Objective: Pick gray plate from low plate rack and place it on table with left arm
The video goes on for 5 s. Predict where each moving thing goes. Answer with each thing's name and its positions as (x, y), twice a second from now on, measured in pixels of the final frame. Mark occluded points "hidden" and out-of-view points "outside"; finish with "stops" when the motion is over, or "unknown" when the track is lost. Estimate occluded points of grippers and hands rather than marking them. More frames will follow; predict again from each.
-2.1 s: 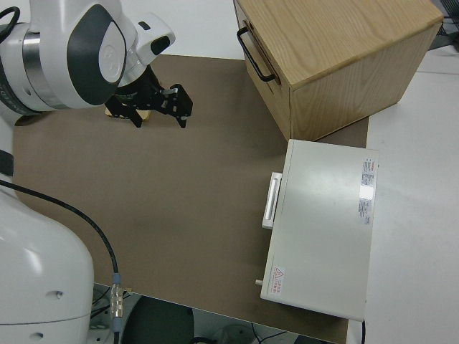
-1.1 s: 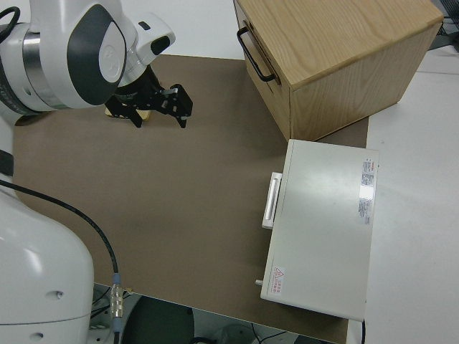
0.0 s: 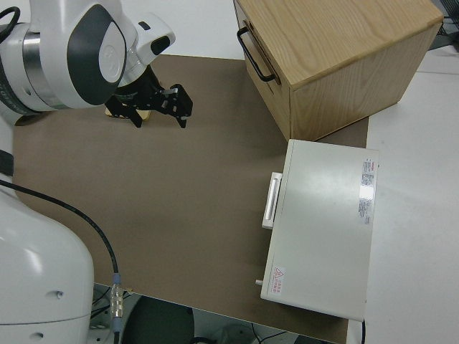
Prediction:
gray plate: hidden hidden hidden (2, 166) (12, 178) (17, 183) (21, 185) (24, 186) (26, 187) (29, 187) (30, 188)

